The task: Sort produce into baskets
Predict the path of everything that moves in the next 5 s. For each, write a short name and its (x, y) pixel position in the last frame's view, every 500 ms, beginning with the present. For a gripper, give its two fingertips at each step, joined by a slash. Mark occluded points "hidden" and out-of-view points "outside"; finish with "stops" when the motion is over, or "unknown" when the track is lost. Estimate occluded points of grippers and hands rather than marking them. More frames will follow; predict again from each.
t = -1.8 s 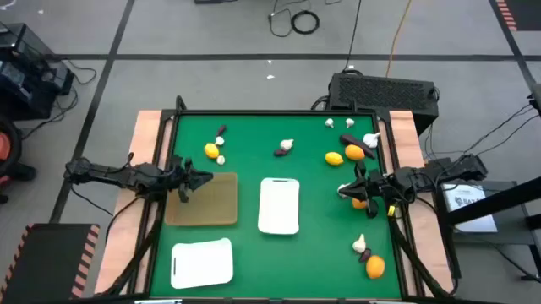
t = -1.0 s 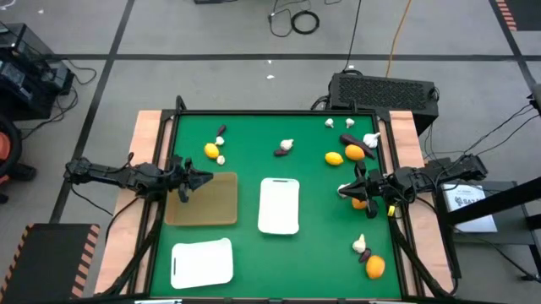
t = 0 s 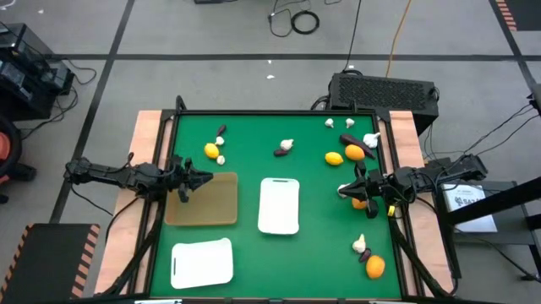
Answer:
robot's left gripper: (213, 176)/(213, 178) (213, 176)/(213, 178) (213, 176)/(213, 178) (213, 176)/(213, 178) (213, 176)/(213, 178) (211, 166)/(212, 169) (209, 160)/(209, 161) (209, 152)/(209, 153) (218, 146)/(219, 148) (207, 130)/(208, 133) (214, 137)/(217, 145)
robot's right gripper: (339, 192)/(339, 192) (339, 192)/(339, 192) (339, 192)/(339, 192) (339, 192)/(339, 192) (339, 192)/(339, 192) (342, 179)/(342, 179) (341, 166)/(341, 166) (333, 156)/(333, 156) (330, 154)/(332, 149) (326, 159)/(332, 149) (330, 164)/(338, 151)

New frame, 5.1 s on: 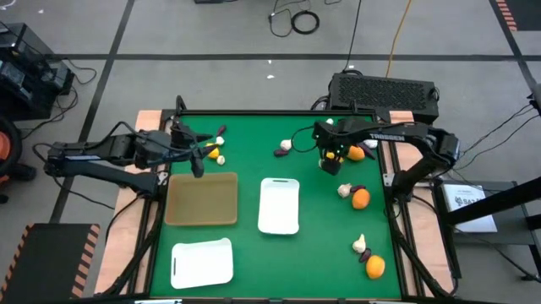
yellow lemon: (334, 159) (334, 159) (335, 159) (323, 163) (295, 175) (286, 189) (284, 193) (281, 202) (275, 215) stops
robot's left gripper: (213, 136)/(218, 145) (203, 139)/(211, 149) (201, 150)/(210, 158) (208, 146)/(216, 152) (207, 144)/(216, 150) (211, 148)/(220, 156) (224, 153)/(230, 162) (227, 163)/(231, 173) (228, 163)/(231, 175) (228, 163)/(232, 174) (229, 156)/(235, 164)
robot's right gripper: (332, 163)/(339, 150) (331, 166)/(338, 153) (331, 164)/(336, 156) (327, 161)/(332, 153) (288, 179)/(291, 171) (282, 201)/(282, 188) (279, 201)/(282, 189) (275, 206)/(281, 194) (290, 211)/(300, 200) (341, 209)/(357, 200) (349, 199)/(365, 193)

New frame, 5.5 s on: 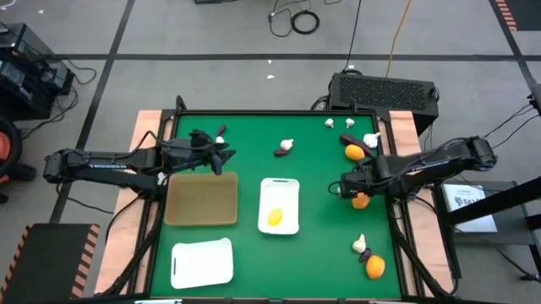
orange fruit: (361, 199) (361, 199) hidden hidden hidden (295, 189) (280, 196) (281, 187) (279, 196) (271, 193) (271, 193)
robot's left gripper: (230, 145)/(236, 151) (229, 143)/(235, 149) (230, 150)/(236, 158) stops
robot's right gripper: (354, 194)/(371, 193) (352, 195)/(370, 195) (353, 194)/(371, 198) (353, 198)/(368, 202) (351, 201)/(363, 203) (299, 191)/(307, 190) (269, 206)/(274, 199) (277, 195)/(283, 183) (277, 192)/(285, 178) (300, 178)/(310, 167) (333, 157)/(342, 142)

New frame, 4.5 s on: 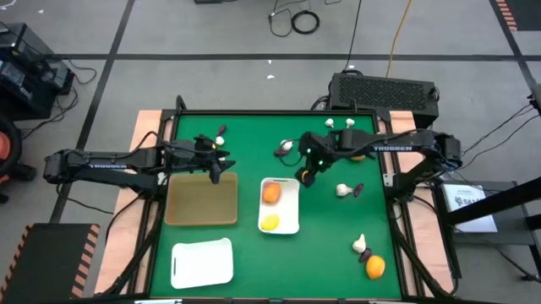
orange fruit: (354, 153) (354, 153) (354, 153) (356, 153) (356, 154) (351, 156) (315, 171) (288, 201) (285, 211) (287, 217) (288, 218)
robot's left gripper: (230, 154)/(235, 162) (230, 154)/(235, 162) (230, 154)/(235, 162) (230, 154)/(235, 161) (228, 155)/(234, 162) (228, 154)/(234, 162) (228, 153)/(233, 163) (235, 161)/(239, 172) (238, 163)/(241, 174) (239, 162)/(242, 172) (237, 157)/(242, 167)
robot's right gripper: (300, 178)/(310, 167) (333, 157)/(342, 142) (345, 155)/(354, 141) (352, 158)/(359, 143) (351, 164)/(358, 150) (350, 161)/(356, 152) (304, 171)/(313, 164) (269, 202)/(275, 192) (270, 207)/(277, 195) (275, 215)/(282, 201) (308, 245)/(322, 236)

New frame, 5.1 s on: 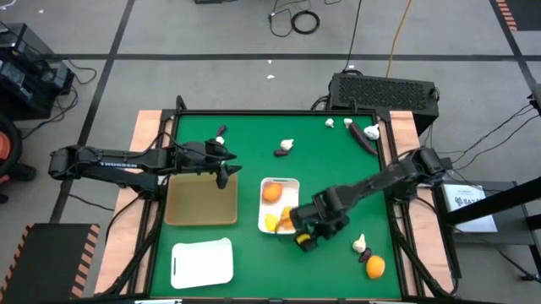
robot's left gripper: (237, 157)/(242, 167) (237, 155)/(242, 166) (236, 150)/(242, 159) (236, 149)/(242, 159) (236, 150)/(241, 159) (236, 149)/(241, 159) (235, 147)/(241, 157) stops
robot's right gripper: (314, 253)/(328, 244) (354, 269)/(373, 261) (368, 269)/(387, 263) (369, 267)/(387, 263) (366, 269)/(384, 266) (366, 269)/(384, 266) (367, 270)/(384, 264) (367, 263)/(383, 256) (371, 256)/(384, 249) (368, 264)/(383, 262) (370, 266)/(386, 263)

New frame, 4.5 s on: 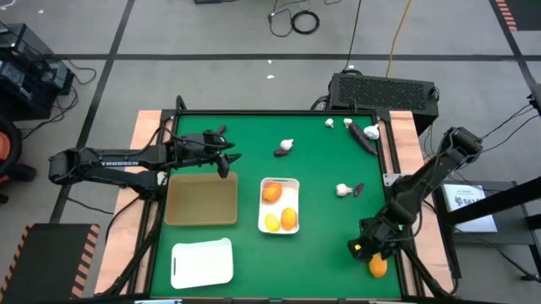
orange fruit: (378, 265) (377, 266) (376, 267) (376, 263) (378, 259) (381, 252) (342, 220) (309, 193) (300, 195) (292, 197) (288, 198)
robot's left gripper: (235, 145)/(241, 155) (236, 145)/(242, 155) (238, 147)/(244, 156) (240, 144)/(246, 154) (242, 145)/(248, 154) (242, 145)/(248, 154) (244, 150)/(249, 158) (235, 155)/(240, 163) (211, 145)/(220, 152) (206, 140)/(216, 143) (208, 147)/(218, 149)
robot's right gripper: (368, 264)/(383, 262) (370, 266)/(386, 263) (372, 269)/(387, 266) (369, 269)/(384, 265) (370, 266)/(383, 262) (375, 254)/(389, 251) (335, 212)/(344, 213) (289, 185)/(296, 182) (278, 197)/(286, 191) (276, 201)/(285, 191) (278, 202)/(289, 192)

